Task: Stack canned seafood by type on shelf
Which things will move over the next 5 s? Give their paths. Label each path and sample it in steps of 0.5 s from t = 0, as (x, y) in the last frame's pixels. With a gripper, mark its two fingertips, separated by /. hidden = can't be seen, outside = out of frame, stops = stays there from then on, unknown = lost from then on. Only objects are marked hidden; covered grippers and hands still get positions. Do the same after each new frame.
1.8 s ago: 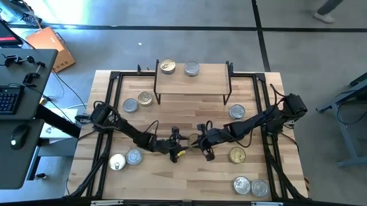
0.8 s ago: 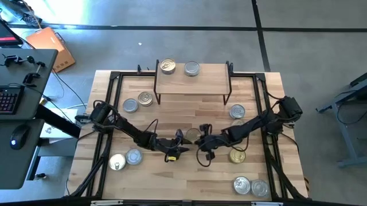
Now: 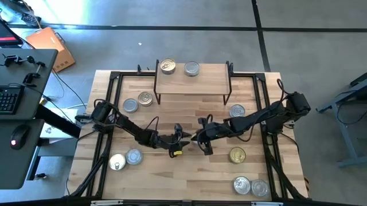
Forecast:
gold seafood can: (197, 137) (198, 137) (200, 137) (203, 137) (206, 138) (202, 138) (194, 136) (192, 135) (192, 134) (191, 130) (191, 129)
robot's left gripper: (191, 135)/(190, 142) (192, 137)/(190, 144) (192, 138)/(190, 145) (196, 132)/(196, 140) (191, 121)/(192, 129) (200, 135)/(199, 143) (189, 126)/(189, 134) (189, 133)/(188, 141) (190, 136)/(188, 144) (189, 135)/(187, 142) (189, 129)/(188, 135)
robot's right gripper: (191, 140)/(191, 140) (199, 147)/(198, 145) (208, 142)/(207, 136) (208, 137)/(207, 133) (209, 145)/(209, 141) (211, 140)/(212, 137) (206, 148)/(205, 145) (198, 147)/(196, 141) (192, 139)/(192, 138) (191, 136)/(191, 136) (189, 134)/(189, 134)

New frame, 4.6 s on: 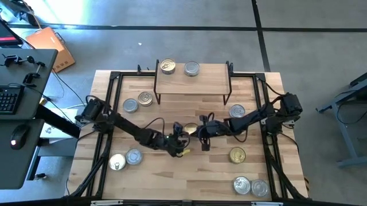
gold seafood can: (191, 130) (191, 129) (190, 132) (185, 139) (185, 141) (188, 139) (202, 117) (210, 91) (210, 89) (211, 84) (214, 79)
robot's left gripper: (189, 133)/(187, 139) (190, 129)/(189, 135) (189, 134)/(189, 138) (183, 139)/(183, 143) (183, 140)/(183, 145) stops
robot's right gripper: (190, 135)/(190, 135) (189, 134)/(189, 134) (187, 137)/(187, 135) (193, 146)/(191, 137) (188, 148)/(186, 139) (189, 144)/(188, 140) (204, 116)/(205, 112) (210, 94)/(211, 89) (209, 97)/(211, 89) (210, 93)/(211, 87) (214, 82)/(216, 78)

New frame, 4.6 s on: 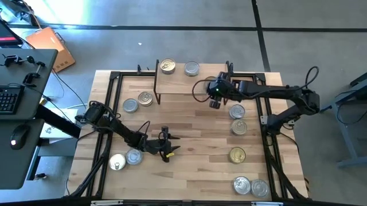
gold seafood can: (212, 84) (215, 78) (218, 73) (219, 71) (218, 71) (215, 70) stops
robot's left gripper: (180, 139)/(180, 146) (180, 139)/(180, 146) (180, 139)/(180, 146) (180, 138)/(181, 145) (181, 138)/(181, 144) (180, 137)/(181, 144) (181, 137)/(181, 144) (181, 136)/(182, 143) (188, 136)/(189, 143) (192, 137)/(193, 145) (192, 137)/(193, 145)
robot's right gripper: (210, 91)/(212, 86) (215, 80)/(217, 77) (213, 77)/(214, 75) (219, 69)/(221, 67) (219, 71)/(221, 70) (216, 70)/(218, 68) (212, 69)/(213, 67) (214, 120)/(214, 120) (218, 154)/(217, 153) (233, 161)/(232, 156) (235, 123)/(237, 119)

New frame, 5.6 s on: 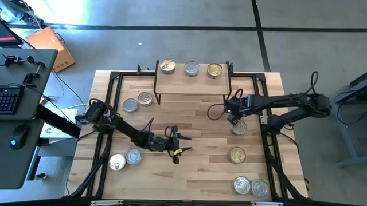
robot's left gripper: (192, 140)/(192, 147) (192, 141)/(192, 149) (192, 145)/(193, 153) (181, 143)/(181, 150) (167, 131)/(169, 138) (176, 141)/(177, 148) (171, 122)/(174, 129) (170, 128)/(173, 135) (183, 136)/(184, 143) (183, 139)/(183, 146) (180, 138)/(180, 145)
robot's right gripper: (237, 112)/(240, 108) (217, 122)/(220, 119) (196, 130)/(197, 126) (190, 127)/(191, 123) (191, 147)/(191, 143) (187, 129)/(189, 125) (192, 142)/(192, 137) (197, 145)/(197, 141) (190, 145)/(189, 140) (187, 144)/(185, 137) (187, 142)/(187, 141)

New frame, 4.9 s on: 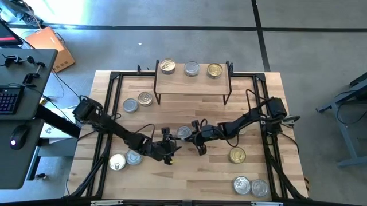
silver seafood can: (184, 133) (192, 136) (194, 140) (194, 140) (200, 140) (213, 139) stops
robot's right gripper: (186, 142)/(186, 141) (193, 142)/(193, 142) (194, 146)/(194, 146) (193, 147)/(193, 147) (197, 146)/(197, 146) (215, 146)/(215, 146) (219, 146)/(220, 141) (236, 146)/(238, 139) (235, 135)/(237, 129) (234, 134)/(236, 129) (233, 130)/(233, 130)

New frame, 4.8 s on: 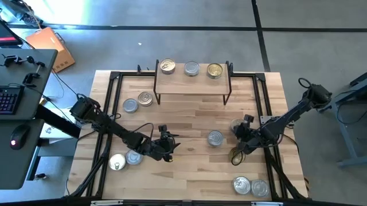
pale bronze pull-tab can: (238, 126) (230, 127) (217, 126) (204, 124) (196, 123) (193, 123) (194, 123) (191, 122) (187, 123) (187, 125) (187, 127)
robot's left gripper: (179, 135)/(181, 142) (179, 136)/(180, 143) (180, 136)/(180, 143) (184, 131)/(184, 137) (188, 128)/(188, 134) (189, 126)/(188, 132) (195, 128)/(195, 131) (192, 129)/(192, 129) (190, 129)/(190, 129) (191, 130)/(191, 130) (191, 132)/(191, 132)
robot's right gripper: (234, 131)/(235, 128) (227, 133)/(227, 133) (213, 126)/(213, 126) (201, 125)/(201, 125) (187, 132)/(187, 132) (194, 134)/(194, 134) (205, 136)/(205, 136) (203, 139)/(203, 131) (194, 131)/(194, 123) (193, 133)/(192, 126) (192, 134)/(191, 128)

